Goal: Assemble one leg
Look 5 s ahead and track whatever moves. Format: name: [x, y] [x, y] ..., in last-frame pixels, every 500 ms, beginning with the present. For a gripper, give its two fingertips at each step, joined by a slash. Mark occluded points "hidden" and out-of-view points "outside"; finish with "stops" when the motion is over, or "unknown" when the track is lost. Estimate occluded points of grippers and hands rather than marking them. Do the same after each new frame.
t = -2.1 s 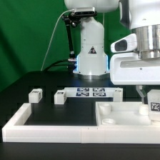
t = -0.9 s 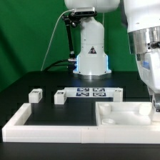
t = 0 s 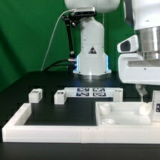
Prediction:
gripper: [149, 102]/outside [147, 102]/outside [154, 103]/outside [153, 103]/outside [154, 102]/outside outside [158, 101]/outside [150, 101]/outside [147, 103]/outside [153, 104]/outside [152, 105]/outside

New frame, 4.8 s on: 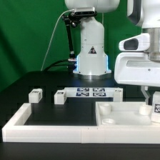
gripper: [153, 105]/outside [152, 105]/outside [154, 104]/[159, 107] [157, 104]/[157, 107] [157, 102]/[159, 109] [151, 101]/outside [150, 101]/outside [154, 102]/outside [151, 102]/outside [153, 102]/outside [159, 102]/outside

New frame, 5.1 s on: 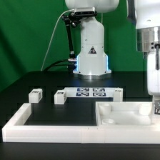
gripper: [159, 102]/outside outside [157, 98]/outside [149, 99]/outside [144, 100]/outside [152, 101]/outside [153, 101]/outside [155, 101]/outside [159, 101]/[159, 104] [158, 101]/[156, 106] [159, 100]/[155, 107]

